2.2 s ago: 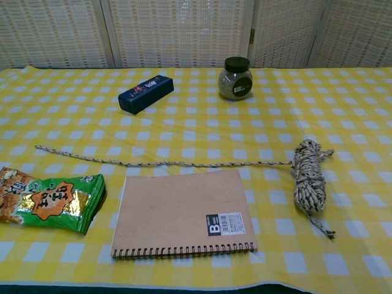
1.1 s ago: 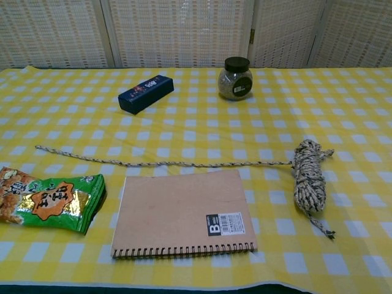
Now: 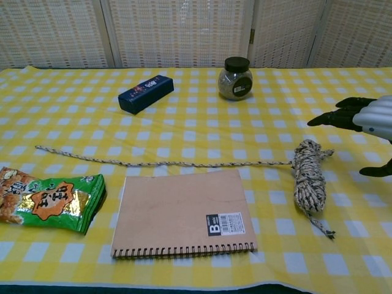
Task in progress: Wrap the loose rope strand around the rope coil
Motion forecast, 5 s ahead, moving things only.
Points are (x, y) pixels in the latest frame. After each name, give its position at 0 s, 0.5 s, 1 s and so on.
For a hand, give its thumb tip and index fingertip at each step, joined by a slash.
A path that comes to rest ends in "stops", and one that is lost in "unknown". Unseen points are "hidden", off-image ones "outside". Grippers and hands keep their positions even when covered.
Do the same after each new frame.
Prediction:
speckled rope coil with loose strand: (308, 176) (308, 176) (308, 176) (309, 177) (313, 169) (323, 153) (342, 120) (339, 109) (332, 107) (330, 109) (331, 111)
left robot hand: outside outside outside outside outside outside (0, 112)/(15, 91) (42, 130)/(52, 113) (78, 148)/(83, 136) (86, 157)/(89, 150) (90, 160)/(94, 154)
right robot hand: (360, 171)/(308, 124) (334, 175)/(293, 148) (323, 178)/(290, 160) (321, 179)/(294, 164) (323, 171)/(302, 157) (332, 157)/(317, 141) (349, 129)/(337, 109) (344, 120)/(335, 97) (336, 118)/(328, 94) (333, 119)/(325, 96) (333, 121)/(326, 99)

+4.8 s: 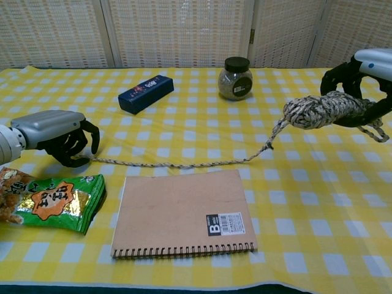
speckled rope coil with loose strand: (330, 111) (332, 112) (333, 111) (329, 104) (292, 99) (227, 105) (191, 93) (202, 58) (240, 24) (266, 9) (276, 13)
left robot hand: (89, 160)/(94, 153) (92, 160)/(95, 156) (93, 160)/(95, 158) (91, 142)/(92, 139) (86, 76)/(88, 73) (136, 23)/(138, 19) (179, 9)/(181, 5) (159, 26)/(161, 22) (112, 61)/(115, 57) (82, 91)/(84, 88) (69, 90)/(71, 87)
right robot hand: (333, 121)/(325, 98) (335, 122)/(327, 100) (336, 122)/(329, 99) (332, 117)/(325, 92) (294, 113)/(288, 83) (230, 121)/(225, 89) (189, 109)/(194, 80) (189, 66)/(206, 44) (225, 21)/(247, 9) (257, 6)/(274, 2) (263, 10)/(282, 3)

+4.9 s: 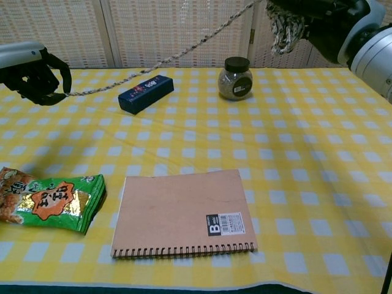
speckled rope coil with loose strand: (281, 6) (257, 40) (208, 77) (179, 106) (188, 78) (221, 38) (254, 14) (257, 14) (225, 35) (193, 67) (175, 105)
left robot hand: (66, 96)/(67, 92) (83, 66)/(85, 63) (131, 30)/(133, 27) (173, 20)/(175, 17) (170, 21)/(172, 17) (124, 48)/(126, 44) (78, 63)/(79, 60) (75, 71)/(76, 67) (100, 66)/(101, 62) (124, 58)/(126, 55) (145, 49)/(148, 46)
right robot hand: (269, 0)/(288, 0) (239, 48)/(257, 17) (199, 92)/(207, 58) (174, 122)/(183, 91) (180, 93)/(195, 72) (208, 49)/(229, 39) (236, 15)/(260, 8) (241, 14)/(262, 3) (214, 48)/(227, 17) (190, 88)/(194, 46) (175, 124)/(181, 87)

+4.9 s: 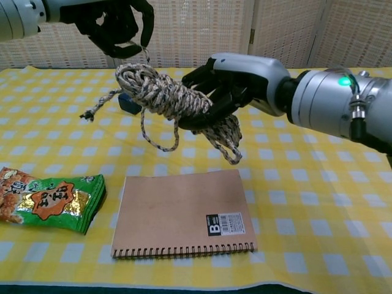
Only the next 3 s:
speckled rope coil with loose strand: (176, 104) (168, 112) (168, 93) (182, 57) (202, 28) (211, 27) (233, 31)
left robot hand: (141, 48)/(144, 46) (160, 51)/(163, 49) (157, 49)/(160, 46) (131, 47)/(134, 43) (115, 56)/(117, 52) (110, 68)/(111, 64) (94, 83)/(106, 70)
right robot hand: (178, 123)/(182, 85) (164, 128)/(175, 99) (158, 106)/(177, 86) (167, 67)/(190, 56) (184, 35)/(209, 27) (193, 31)/(218, 21) (215, 37)/(239, 16)

